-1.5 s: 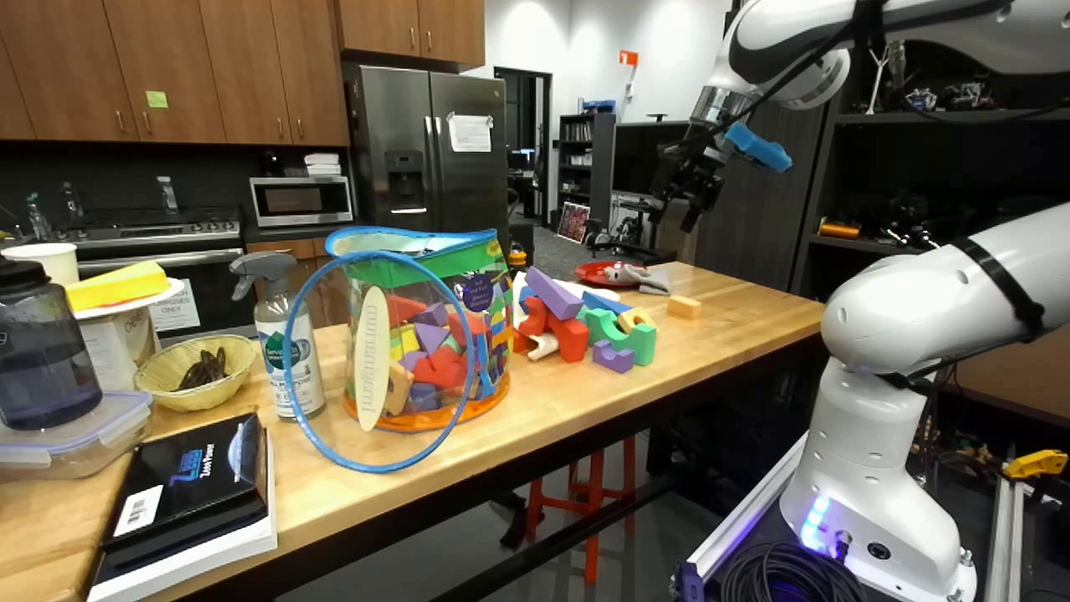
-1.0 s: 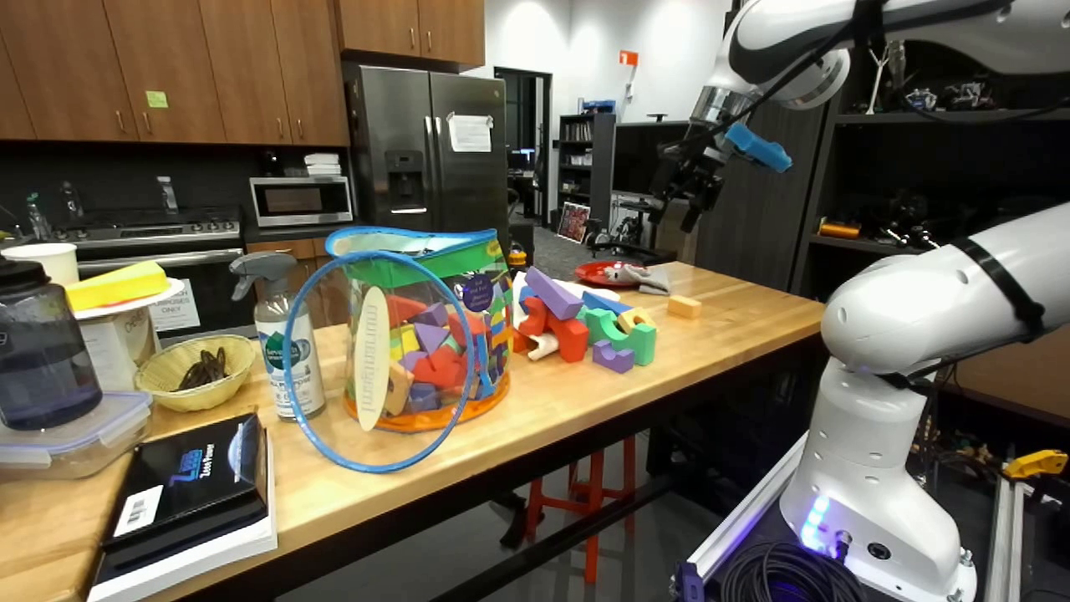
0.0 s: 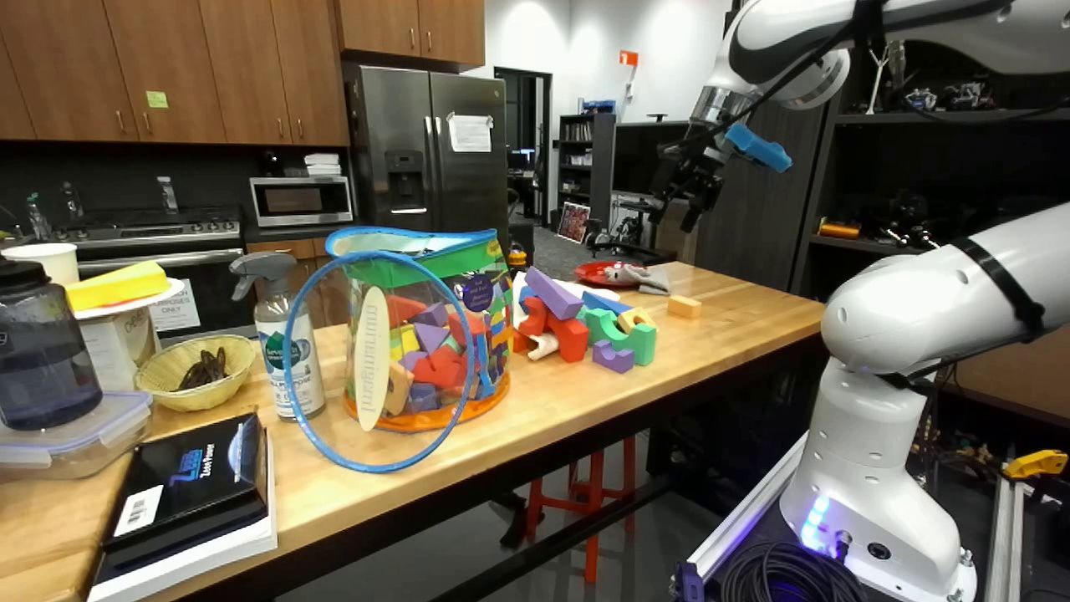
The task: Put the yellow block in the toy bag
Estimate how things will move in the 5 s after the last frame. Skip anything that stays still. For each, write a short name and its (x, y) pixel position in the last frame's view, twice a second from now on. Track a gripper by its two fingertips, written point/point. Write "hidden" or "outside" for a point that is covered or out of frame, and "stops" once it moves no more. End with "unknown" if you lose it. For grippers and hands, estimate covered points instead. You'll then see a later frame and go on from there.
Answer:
gripper: (681, 234)/(652, 227) (681, 234)/(652, 227) (680, 236)/(651, 230) (679, 236)/(652, 231) (679, 236)/(653, 231) (678, 236)/(652, 231) (652, 220)/(626, 218) (619, 212)/(597, 214) (611, 213)/(590, 216) (611, 214)/(590, 217) (646, 209)/(623, 214)

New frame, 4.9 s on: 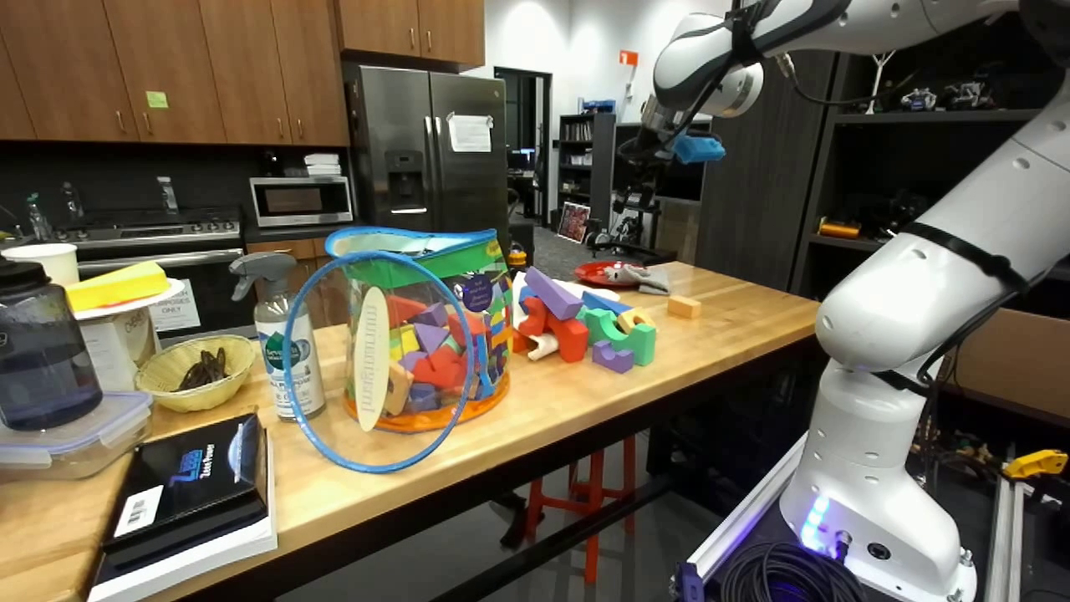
gripper: (640, 209)/(617, 214) (691, 212)/(665, 219) (729, 217)/(702, 222) (742, 228)/(715, 233) stops

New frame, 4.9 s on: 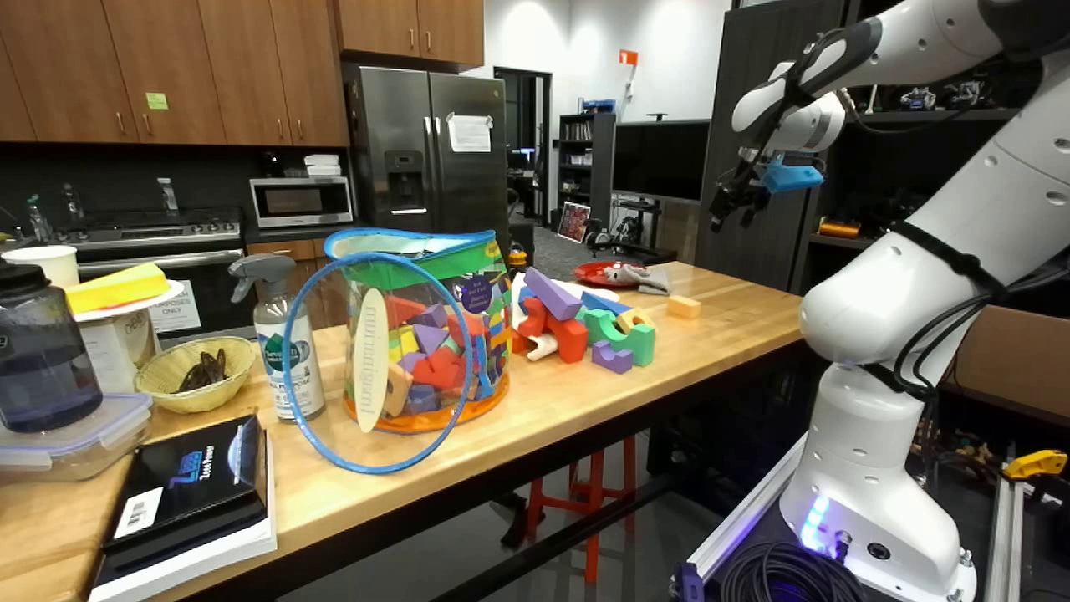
gripper: (741, 228)/(714, 233) (741, 228)/(714, 233) (738, 213)/(711, 219) (727, 223)/(701, 231) (721, 244)/(695, 252) (722, 264)/(697, 271) (722, 268)/(697, 275) (722, 268)/(697, 275) (733, 278)/(708, 285) (722, 276)/(697, 284) (699, 275)/(678, 282)

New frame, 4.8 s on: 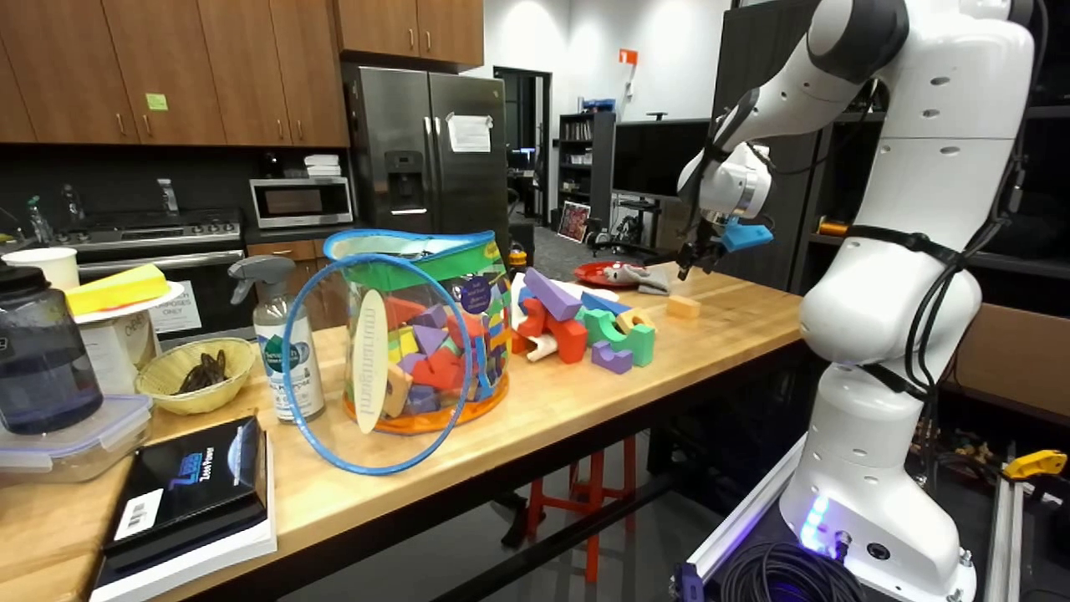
yellow rectangular block: (684, 306) (684, 306) (684, 306) (684, 306) (684, 306) (684, 306) (684, 306) (679, 289) (664, 261) (625, 231) (590, 202)
gripper: (705, 273)/(682, 280) (699, 288)/(680, 295) (703, 295)/(686, 307) (695, 300)/(678, 313) (693, 307)/(677, 319) (687, 308)/(675, 317) (684, 309)/(676, 314) (690, 301)/(684, 307) (667, 262)/(662, 268) (631, 231)/(626, 237) (590, 202)/(586, 208)

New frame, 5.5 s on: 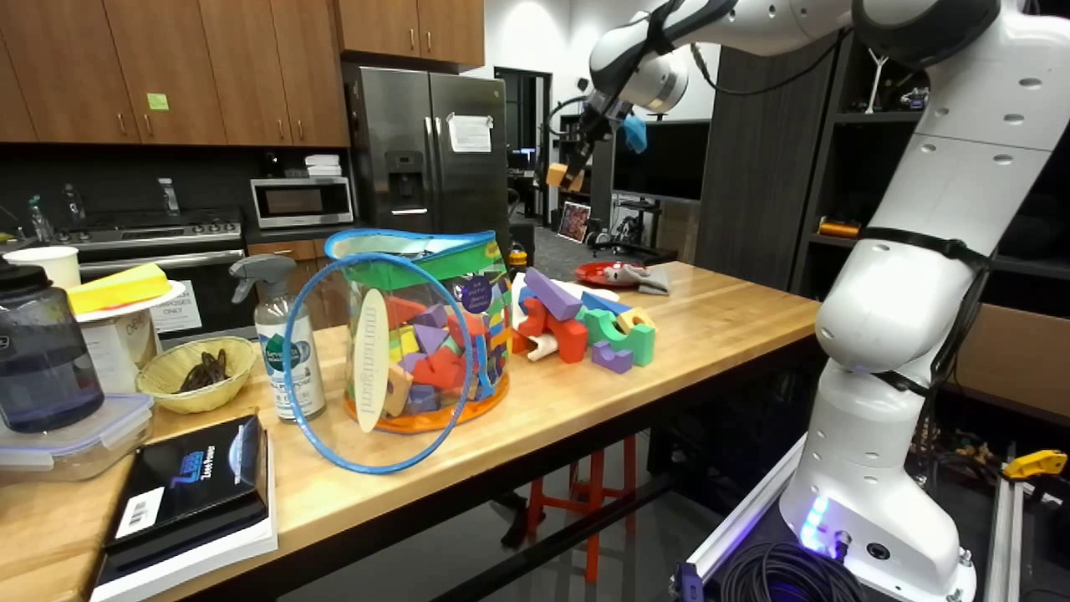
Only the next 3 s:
yellow rectangular block: (565, 177) (538, 145) (508, 140) (484, 153) (455, 174) (430, 197) hidden
gripper: (565, 181)/(563, 187) (535, 150)/(535, 155) (503, 148)/(507, 154) (479, 157)/(484, 164) (450, 181)/(455, 188) (425, 223)/(429, 232) (433, 252)/(438, 266)

